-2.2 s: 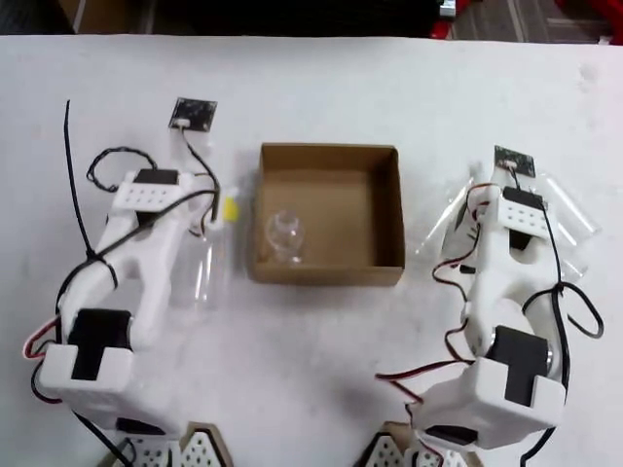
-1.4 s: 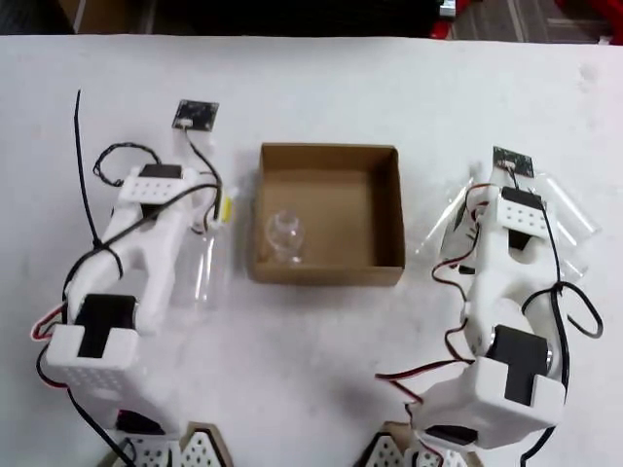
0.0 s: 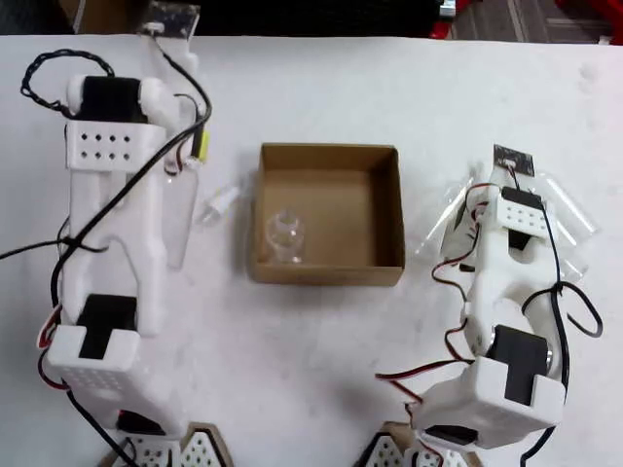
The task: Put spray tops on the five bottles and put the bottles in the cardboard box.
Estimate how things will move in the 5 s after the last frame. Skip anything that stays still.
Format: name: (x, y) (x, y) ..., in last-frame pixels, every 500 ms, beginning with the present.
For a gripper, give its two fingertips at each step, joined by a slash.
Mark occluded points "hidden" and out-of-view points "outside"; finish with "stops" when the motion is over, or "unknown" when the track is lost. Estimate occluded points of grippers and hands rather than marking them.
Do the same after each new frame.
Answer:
clear plastic bottle: (178, 208) (191, 182) (203, 156) (216, 130) (257, 119) (270, 144) (277, 151) (278, 151) (287, 157) (296, 164) (302, 167)
left gripper: (173, 159)/(201, 161) (177, 124)/(204, 124) (180, 90)/(207, 88) (184, 55)/(210, 52) (230, 50)/(251, 47) (255, 95)/(277, 98) (262, 104)/(283, 108) (265, 102)/(286, 106) (267, 104)/(297, 109) (269, 105)/(307, 111) (237, 91)/(282, 93)

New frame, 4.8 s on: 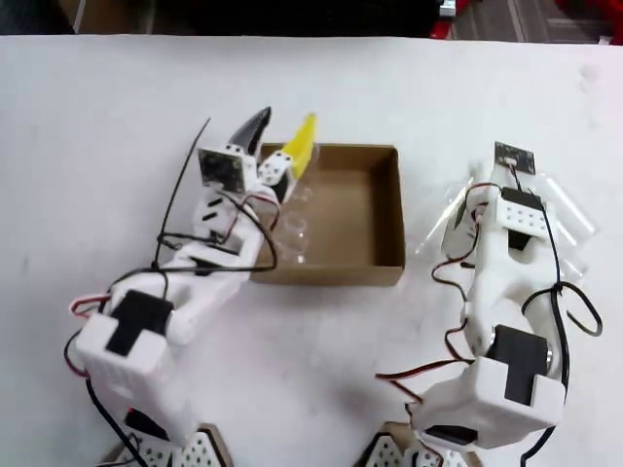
clear plastic bottle: (289, 237) (289, 237) (289, 237) (289, 237) (289, 237) (289, 237) (289, 237) (289, 237) (289, 237) (286, 237) (276, 237)
left gripper: (270, 106)/(313, 113) (189, 69)/(236, 63) (140, 127)/(185, 107) (149, 177)/(195, 164) (154, 205)/(201, 197) (160, 206)/(208, 202) stops
right gripper: (468, 265)/(480, 268) (469, 262)/(481, 265) (468, 266)/(480, 269) (478, 249)/(490, 252) (455, 227)/(467, 227) (388, 202)/(399, 199) (355, 205)/(366, 203) (333, 201)/(343, 197) (326, 198)/(337, 194) (327, 206)/(337, 202) (322, 220)/(332, 216)

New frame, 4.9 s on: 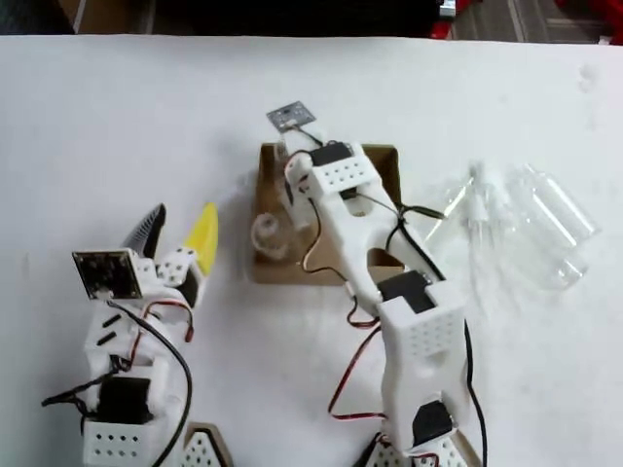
clear plastic bottle: (291, 163) (290, 163) (290, 164) (293, 166) (293, 166) (289, 166) (281, 162) stops
right gripper: (320, 221)/(331, 217) (328, 217)/(339, 213) (328, 221)/(339, 217) (340, 215)/(350, 211) (338, 202)/(349, 199) (335, 200)/(346, 197) (325, 194)/(336, 191) (320, 194)/(331, 190) (331, 198)/(341, 195) (398, 184)/(409, 183) (509, 190)/(521, 193)

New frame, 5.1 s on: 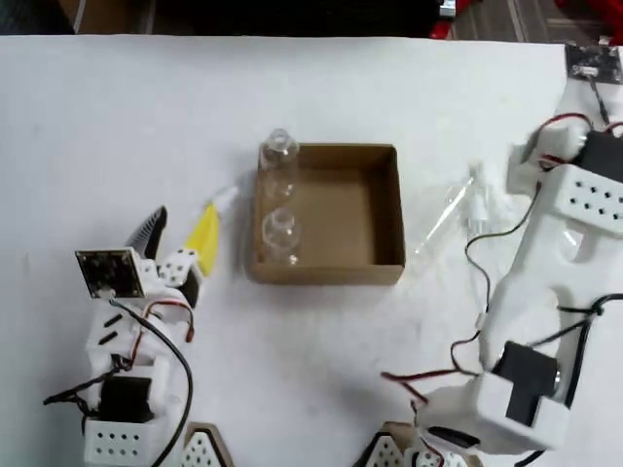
clear plastic bottle: (438, 215) (438, 215) (438, 215) (438, 215) (440, 215) (446, 206) (447, 186) (435, 170) (383, 185) (337, 171) (331, 190)
right gripper: (533, 193)/(545, 197) (508, 188)/(525, 192) (483, 183)/(505, 188) (460, 186)/(487, 191) (451, 188)/(476, 193) (456, 172)/(477, 177) (458, 134)/(482, 138) (446, 93)/(477, 95) (384, 125)/(408, 121) (333, 138)/(355, 132) (325, 156)/(347, 150)

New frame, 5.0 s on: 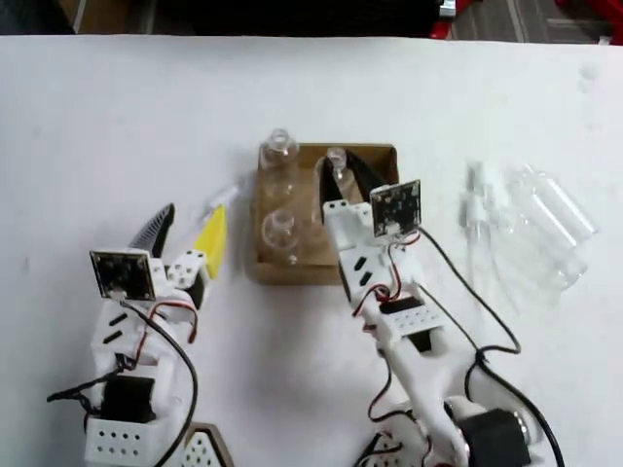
clear plastic bottle: (331, 190) (327, 193) (323, 196) (323, 194) (323, 194) (323, 194) (324, 194) (324, 195) (323, 195) (317, 195) (317, 197)
right gripper: (325, 156)/(347, 150) (321, 160)/(342, 154) (317, 163)/(338, 159) (317, 162)/(338, 157) (317, 161)/(338, 156) (317, 161)/(338, 156) (320, 162)/(343, 154) (317, 163)/(341, 155) (316, 163)/(358, 152) (321, 165)/(365, 153) (325, 165)/(366, 156)

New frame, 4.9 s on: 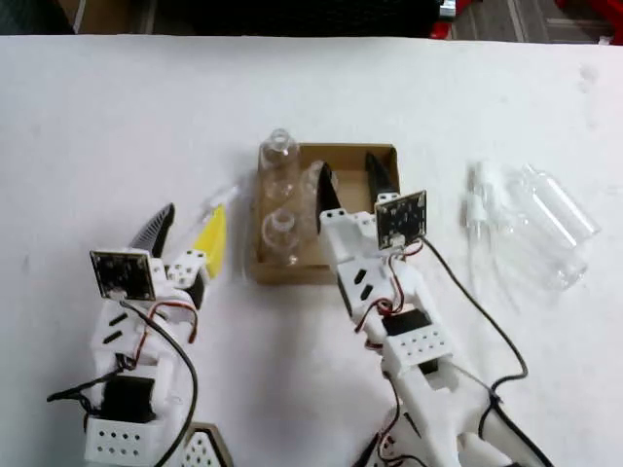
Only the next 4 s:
right gripper: (325, 161)/(369, 152) (324, 177)/(355, 172) (372, 208)/(384, 205) (402, 213)/(411, 213) (431, 218)/(438, 221) stops

